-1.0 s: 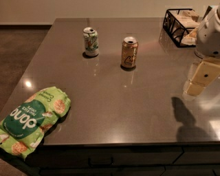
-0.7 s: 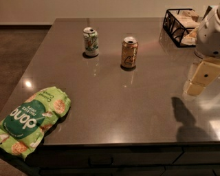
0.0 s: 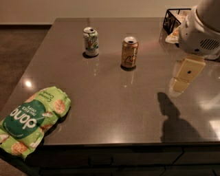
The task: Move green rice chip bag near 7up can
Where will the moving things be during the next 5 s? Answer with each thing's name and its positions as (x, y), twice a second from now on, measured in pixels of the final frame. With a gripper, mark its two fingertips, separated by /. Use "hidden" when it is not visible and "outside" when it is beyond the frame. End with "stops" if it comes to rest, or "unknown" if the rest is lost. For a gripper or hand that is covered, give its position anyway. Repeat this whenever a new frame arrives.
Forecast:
green rice chip bag: (32, 120) (32, 120) (32, 120) (32, 120) (32, 120) (32, 120) (32, 120) (32, 120) (32, 120) (34, 117) (40, 110)
robot gripper: (174, 95)/(167, 41) (156, 91)/(146, 41) (135, 90)/(122, 43) (116, 98)/(99, 52) (97, 107)/(77, 62) (83, 113)/(60, 69) (69, 118)/(45, 75) (62, 123)/(39, 82) (54, 128)/(33, 90) (53, 120)/(44, 102) (59, 111)/(52, 97)

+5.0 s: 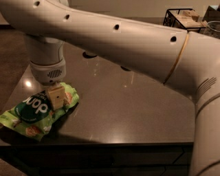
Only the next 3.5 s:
green rice chip bag: (40, 110) (50, 96) (58, 83) (65, 72) (73, 64) (80, 58) (82, 59) (82, 60)
robot gripper: (59, 111)/(52, 97) (66, 98)/(60, 85) (71, 85)/(65, 73) (76, 74)/(72, 63) (83, 67)/(80, 56) (89, 62)/(86, 52) (90, 62)/(89, 53) (91, 62)/(89, 53)

